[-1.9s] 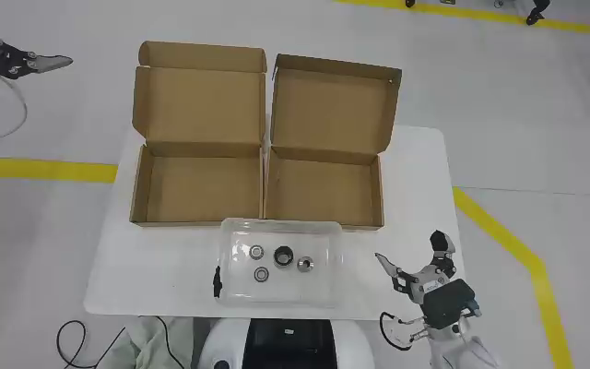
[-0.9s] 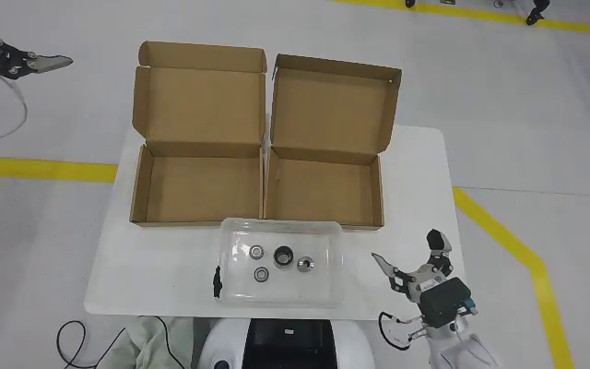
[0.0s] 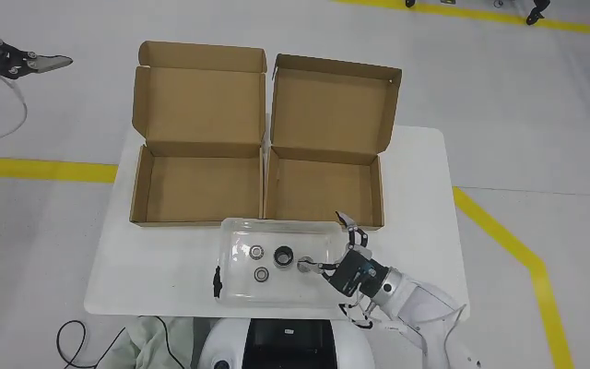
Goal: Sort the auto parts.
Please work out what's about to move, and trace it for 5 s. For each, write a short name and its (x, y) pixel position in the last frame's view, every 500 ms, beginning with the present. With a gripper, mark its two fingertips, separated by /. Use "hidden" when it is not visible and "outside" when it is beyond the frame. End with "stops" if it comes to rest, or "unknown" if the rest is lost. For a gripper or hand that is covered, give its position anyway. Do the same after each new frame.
large dark metal sleeve: (283, 257) (283, 257) (283, 257) (283, 257) (283, 257) (283, 257) (283, 256) (281, 252) (272, 236) (278, 210) (282, 188)
robot's right gripper: (298, 266)/(336, 211) (299, 267)/(337, 211) (285, 297)/(302, 231) (276, 287)/(285, 238) (278, 290)/(288, 237) (275, 284)/(284, 239) (277, 270)/(281, 251) (273, 262)/(279, 243) (264, 252)/(271, 230) (268, 225)/(277, 200) (272, 206)/(283, 177)

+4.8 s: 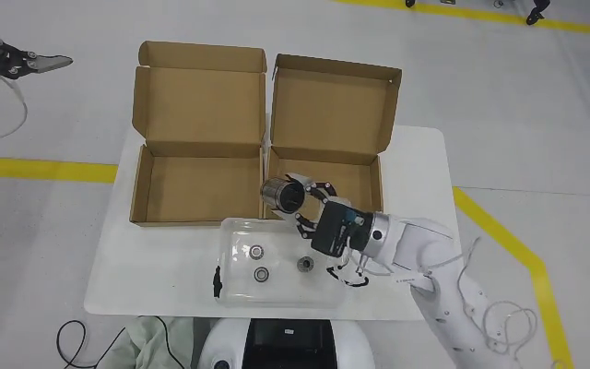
large dark metal sleeve: (282, 195) (283, 179) (285, 187) (299, 193) (298, 194) (295, 191) (293, 190) hidden hidden (293, 189) (293, 189)
robot's right gripper: (271, 212)/(282, 185) (272, 200)/(283, 169) (271, 211)/(282, 181) (289, 207)/(299, 185) (288, 203)/(298, 185) (284, 195)/(293, 179) (280, 192)/(289, 177) (280, 196)/(292, 178) (278, 199)/(297, 169) (267, 230)/(284, 187) (270, 256)/(284, 214)

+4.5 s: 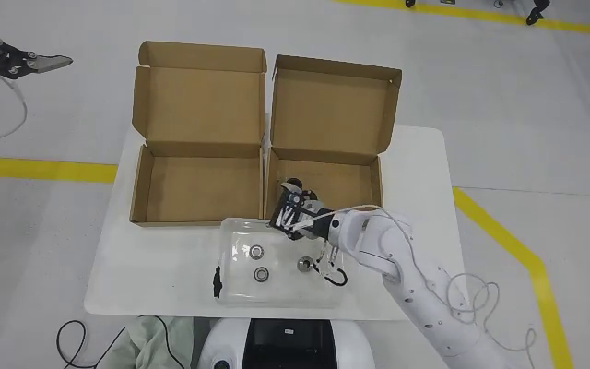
small silver metal cylinder: (305, 265) (305, 265) (305, 265) hidden (305, 265) (303, 263) (300, 260) (287, 251) (260, 228) (251, 201) (259, 174)
robot's right gripper: (267, 230)/(284, 187) (270, 256)/(284, 214) (270, 256)/(284, 214) (289, 285)/(299, 239) (298, 291)/(307, 250) (297, 286)/(305, 254) (300, 271)/(302, 262) (283, 260)/(285, 250) (253, 238)/(256, 226) (240, 209)/(243, 194) (253, 178)/(258, 159)

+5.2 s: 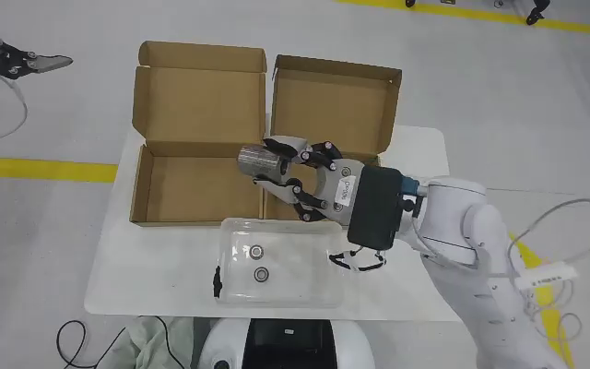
small silver metal cylinder: (263, 163) (279, 170) (299, 180) (315, 189) stops
robot's right gripper: (256, 182)/(261, 162) (265, 186)/(270, 170) (287, 191)/(293, 181) (309, 197)/(314, 189) (309, 191)/(315, 184) (311, 195)/(316, 188) (308, 198)/(317, 186) (291, 202)/(321, 161) (261, 236)/(285, 176) (247, 280)/(266, 215) (248, 280)/(268, 216)

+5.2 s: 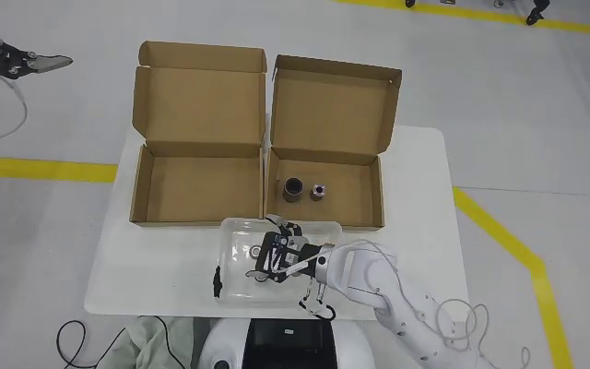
small roller bearing: (256, 252) hidden (256, 252) (256, 252) (256, 252) (256, 251) (249, 239) (239, 224) (229, 207) (219, 179) (211, 159)
robot's right gripper: (248, 280)/(268, 216) (242, 286)/(254, 234) (243, 280)/(254, 234) (247, 272)/(256, 238) (248, 267)/(255, 242) (251, 255)/(253, 249) (239, 252)/(241, 245) (233, 246)/(235, 238) (225, 213)/(227, 203) (213, 180)/(216, 168) (202, 177)/(205, 163)

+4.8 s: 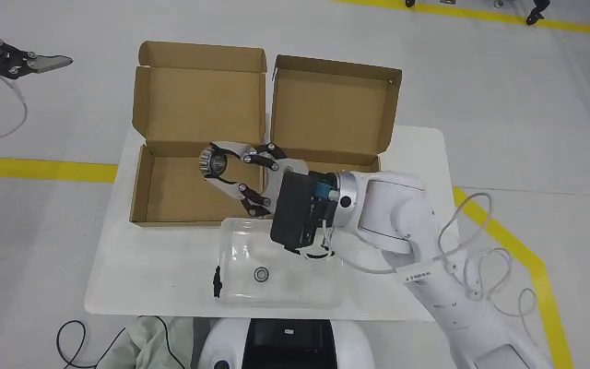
small roller bearing: (213, 162) (207, 154) (217, 159) (227, 177) (227, 188) (224, 194) (222, 199) (222, 200) (222, 201) (222, 201) hidden
robot's right gripper: (206, 179)/(209, 166) (200, 172)/(203, 158) (209, 173)/(213, 161) (219, 187)/(222, 178) (221, 195)/(224, 188) (215, 195)/(217, 189) (216, 197)/(218, 191) (213, 205)/(225, 176) (200, 190)/(213, 160) (188, 188)/(203, 148) (218, 245)/(229, 196)

